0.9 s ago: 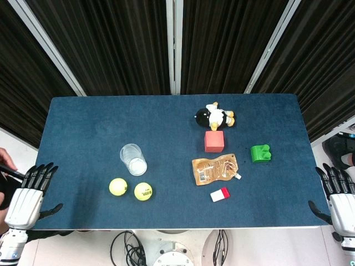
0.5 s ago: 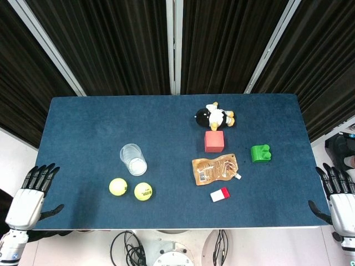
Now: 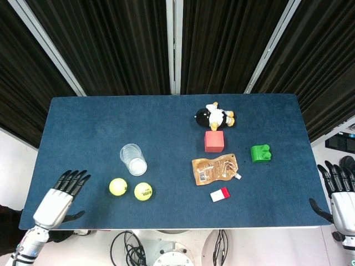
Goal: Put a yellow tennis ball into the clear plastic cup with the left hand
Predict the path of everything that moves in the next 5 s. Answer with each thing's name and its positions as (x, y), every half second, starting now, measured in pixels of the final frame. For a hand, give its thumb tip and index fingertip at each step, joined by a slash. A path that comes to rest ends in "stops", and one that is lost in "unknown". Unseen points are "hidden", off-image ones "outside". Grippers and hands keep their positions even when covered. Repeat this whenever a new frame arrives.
yellow tennis ball: (118, 187) (118, 187) (119, 187) (119, 187) (117, 187) (98, 167) (122, 158) (131, 153) (133, 157) (136, 163) (136, 163)
left robot hand: (85, 212)/(90, 175) (110, 209)/(123, 177) (116, 204)/(126, 179) (117, 200)/(126, 180) (116, 198)/(125, 179) (101, 178)/(104, 158) (124, 169)/(130, 149) (131, 163)/(141, 141) (131, 168)/(143, 144) (134, 187)/(148, 166) (139, 204)/(157, 186)
right robot hand: (310, 199)/(318, 165) (317, 199)/(326, 165) (318, 199)/(329, 164) (320, 199)/(330, 164) (321, 198)/(332, 164) (318, 197)/(328, 163) (319, 196)/(329, 162) (320, 195)/(331, 161) (321, 196)/(331, 162) (321, 197)/(330, 163) (322, 198)/(333, 164)

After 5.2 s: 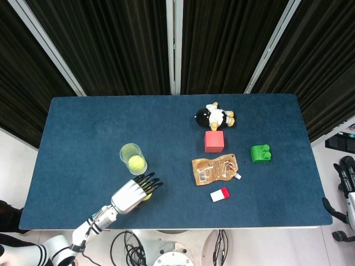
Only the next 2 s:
yellow tennis ball with black lettering: (143, 191) (143, 191) (140, 190) (133, 170) (133, 156)
left robot hand: (141, 204)/(163, 183) (141, 202)/(157, 184) (140, 200)/(150, 185) (137, 180)/(143, 163) (137, 166)/(143, 149)

